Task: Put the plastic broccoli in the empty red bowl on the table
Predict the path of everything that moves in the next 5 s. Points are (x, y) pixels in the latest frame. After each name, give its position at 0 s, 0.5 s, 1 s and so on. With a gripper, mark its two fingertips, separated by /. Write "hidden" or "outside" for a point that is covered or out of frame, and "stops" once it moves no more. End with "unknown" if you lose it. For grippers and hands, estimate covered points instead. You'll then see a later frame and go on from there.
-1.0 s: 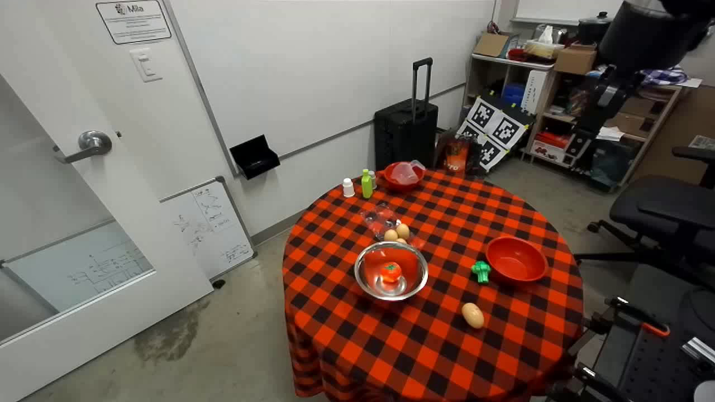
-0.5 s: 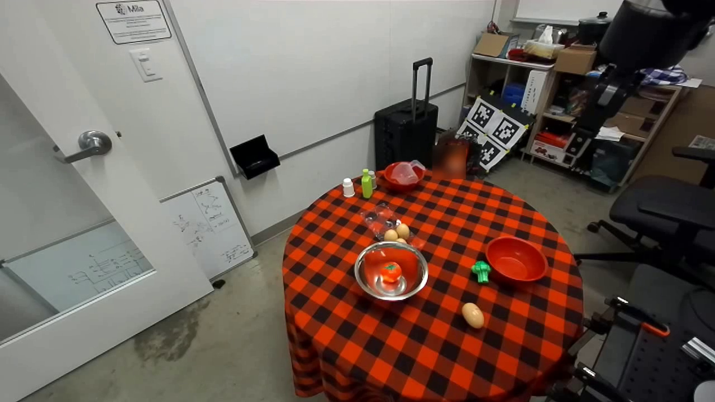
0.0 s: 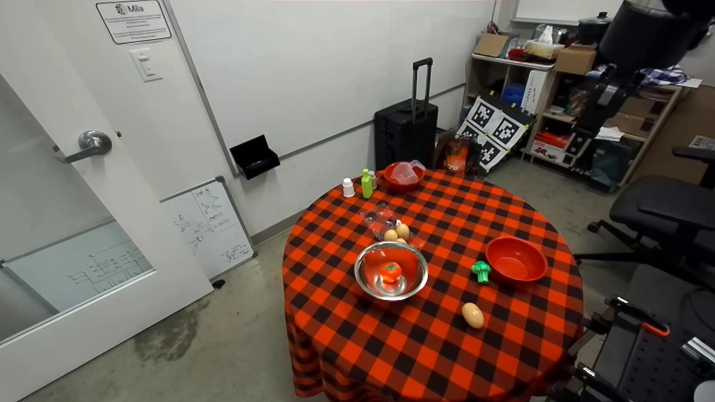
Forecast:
gripper: (591, 120)/(569, 149) (588, 131)/(567, 161) (558, 195)/(547, 229) (514, 227)/(515, 261) (495, 248)/(502, 277) (487, 255)/(492, 279) (483, 253)/(487, 275) (479, 252)/(484, 273) (478, 256)/(483, 276) (479, 261)/(484, 281) (482, 264)/(486, 278)

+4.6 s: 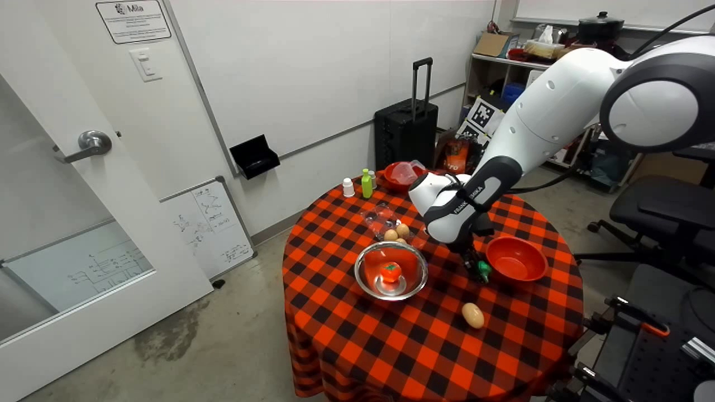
green plastic broccoli: (481, 270) (480, 268) (479, 264) (476, 250) (487, 242) (507, 247) (513, 256) (513, 261) (514, 266) stops
gripper: (480, 262)/(485, 282) (483, 264)/(486, 278) (480, 263)/(483, 277) (470, 247)/(474, 262) (486, 235)/(487, 250) (516, 246)/(511, 259) (517, 258)/(505, 268) (520, 264)/(505, 273) (524, 262)/(503, 272) (526, 263)/(502, 272) (525, 251)/(500, 260)

